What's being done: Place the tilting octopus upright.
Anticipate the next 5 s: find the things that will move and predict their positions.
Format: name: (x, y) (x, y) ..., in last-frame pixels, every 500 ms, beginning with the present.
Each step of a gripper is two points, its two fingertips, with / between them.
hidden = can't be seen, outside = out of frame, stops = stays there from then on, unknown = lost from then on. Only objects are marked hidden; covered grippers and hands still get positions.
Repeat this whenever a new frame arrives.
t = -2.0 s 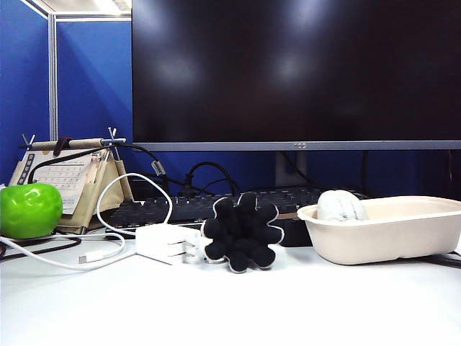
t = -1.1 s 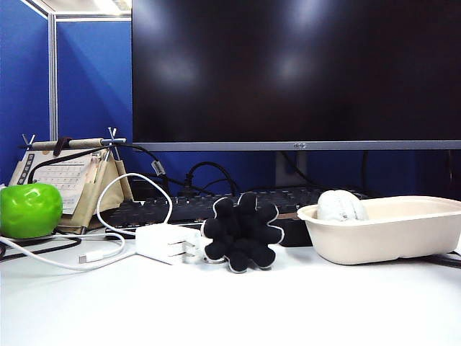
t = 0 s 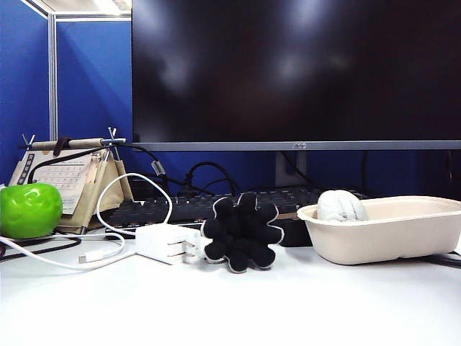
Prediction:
robot's left gripper: outside outside (118, 29)/(119, 28) (144, 93)/(146, 92) (199, 127)/(200, 126) (219, 160)/(220, 159) (229, 162)/(231, 161) (231, 152)/(232, 151) (214, 204)/(216, 203) (211, 209)/(219, 208) (217, 185)/(228, 183)
robot's right gripper: outside (368, 3)/(370, 8) (315, 103)/(317, 106) (331, 123)/(334, 124) (329, 122)/(332, 124) (331, 126)/(334, 128) (336, 137)/(339, 139) (340, 165)/(344, 167) stops

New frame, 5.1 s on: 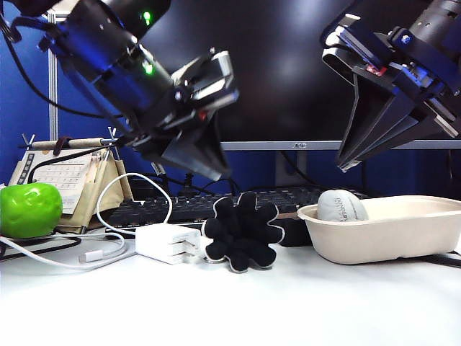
grey and black plush octopus: (243, 232) (242, 232) (240, 231) (240, 231) (240, 231) (230, 229) (227, 231) (227, 231) (226, 231) (227, 231) (233, 232)
robot's left gripper: (219, 176)/(230, 174) (228, 185)/(239, 181) (227, 206)/(239, 203) (232, 204)/(234, 204) (236, 204)/(237, 204) (221, 206)/(234, 203) (233, 164)/(254, 157) (197, 186)/(225, 188) (198, 200)/(225, 201) (212, 206)/(239, 203) (215, 218)/(237, 216)

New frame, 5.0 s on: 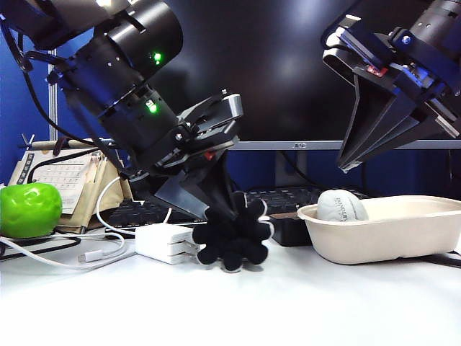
grey and black plush octopus: (233, 232) (242, 232) (240, 223) (239, 196) (256, 185) (257, 187) (272, 187) (294, 191) (281, 197) (271, 201) (267, 200)
robot's left gripper: (215, 218)/(237, 216) (225, 216)/(228, 216) (225, 198)/(227, 198) (239, 167)/(240, 169) (249, 155)/(250, 157) (247, 165)/(248, 168) (266, 150)/(267, 152) (291, 157)/(293, 159) (256, 196)/(257, 199) (264, 171)/(265, 174) (265, 170)/(265, 173)
robot's right gripper: (339, 168)/(343, 170) (341, 169)/(344, 171) (340, 169)/(344, 171) (340, 167)/(344, 169) (357, 173)/(360, 174) (369, 128)/(373, 129) (432, 47)/(435, 51) (450, 46)/(453, 50) stops

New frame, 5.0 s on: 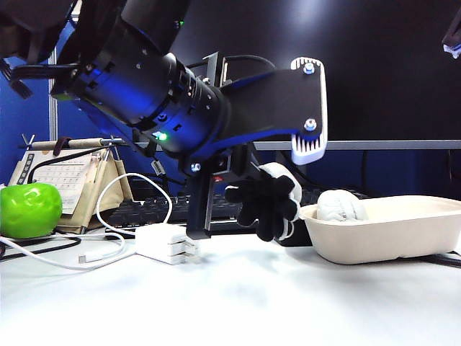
grey and black plush octopus: (267, 200) (265, 226) (267, 231) (268, 218) (263, 167) (265, 188) (270, 212) (273, 224) (278, 223) (273, 223) (271, 223)
robot's left gripper: (265, 170)/(265, 173) (264, 189)/(264, 192) (263, 201)/(263, 204) (273, 190)/(273, 193) (258, 142)/(259, 145) (264, 164)/(264, 167) (265, 191)/(266, 194) (264, 210)/(266, 233) (272, 210)/(277, 235) (264, 203)/(269, 228) (310, 203)/(316, 234)
robot's right gripper: (451, 46)/(454, 50) outside stops

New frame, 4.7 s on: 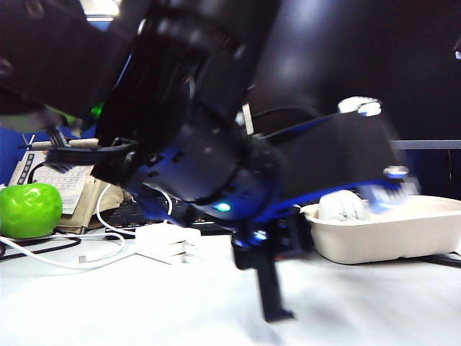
robot's left gripper: (295, 204)/(301, 233) (323, 203)/(330, 236) (341, 211)/(342, 212) (329, 122)/(329, 125) outside outside outside outside outside outside outside
robot's right gripper: outside outside (436, 37)/(439, 41) (414, 21)/(417, 25) (413, 22)/(416, 25) (405, 15)/(408, 18) (405, 14)/(408, 18) (343, 47)/(345, 51) (288, 133)/(290, 137) (250, 109)/(270, 137) (245, 163)/(276, 188)

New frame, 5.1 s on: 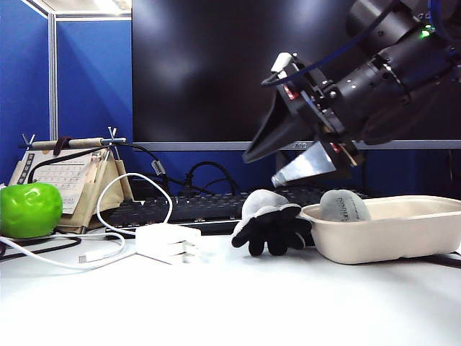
grey and black plush octopus: (271, 223) (271, 223) (271, 223) (271, 223) (253, 233) stops
robot's right gripper: (243, 162)/(274, 186) (242, 165)/(274, 187) (242, 165)/(275, 187) (243, 166)/(275, 188) (231, 200)/(267, 221) (207, 168)/(244, 198) outside outside outside outside outside

